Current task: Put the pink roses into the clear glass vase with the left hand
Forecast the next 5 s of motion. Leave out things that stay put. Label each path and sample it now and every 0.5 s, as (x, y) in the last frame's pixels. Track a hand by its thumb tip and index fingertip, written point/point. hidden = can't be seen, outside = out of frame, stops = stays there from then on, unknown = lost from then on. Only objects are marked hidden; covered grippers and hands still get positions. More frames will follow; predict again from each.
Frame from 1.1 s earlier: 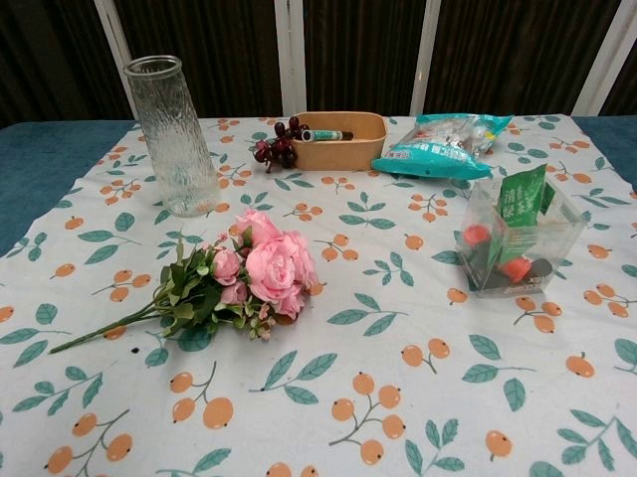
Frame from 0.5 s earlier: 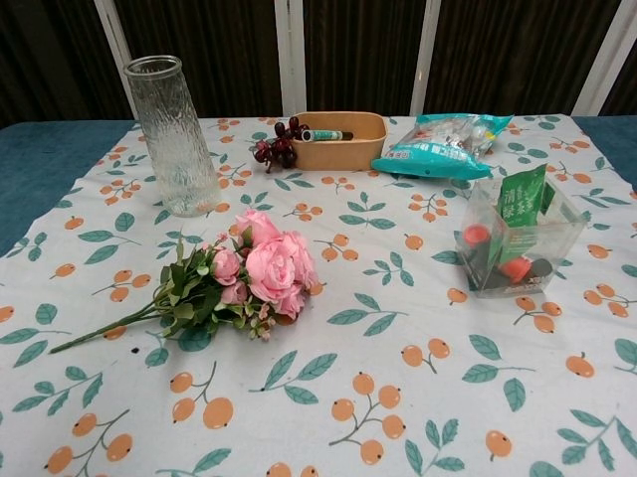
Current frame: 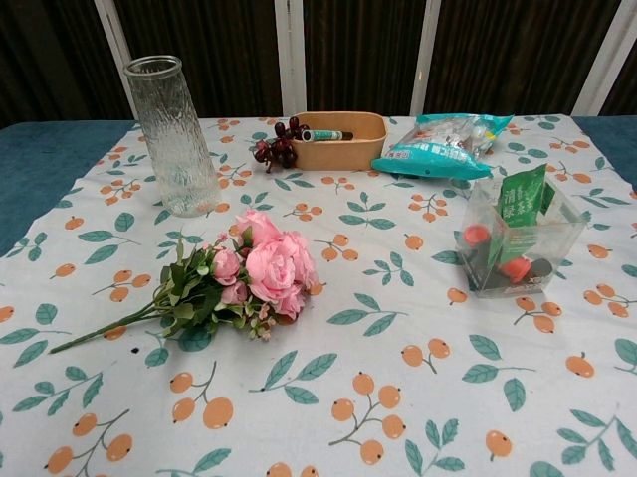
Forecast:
pink rose bouquet: (225, 282) (225, 282) (225, 282) (225, 282) (226, 280) (233, 262) (234, 201) (171, 77) (112, 21) (105, 26) (115, 23)
left five-fingered robot hand: outside (87, 273)/(97, 181) (209, 297)/(207, 190) (237, 316)/(231, 209) (245, 317)/(237, 227) (247, 289)/(247, 230) (241, 228)/(233, 164) (207, 141)/(191, 72) outside outside outside

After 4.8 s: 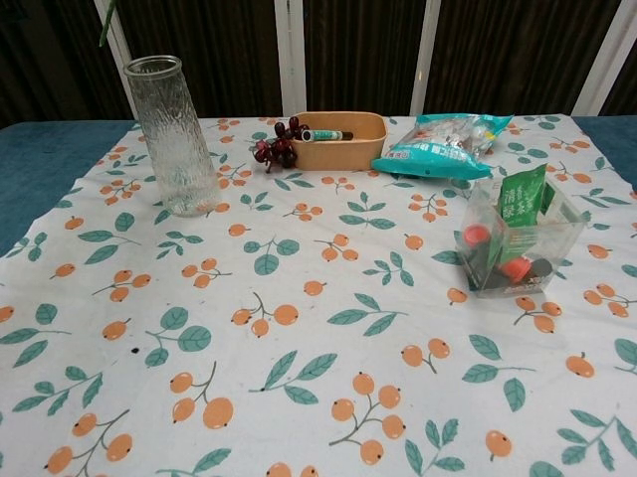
pink rose bouquet: (108, 20) (126, 28) (148, 29) (155, 26) (148, 29) (160, 22) (158, 28) (147, 35) (128, 38) (115, 38) (115, 38)

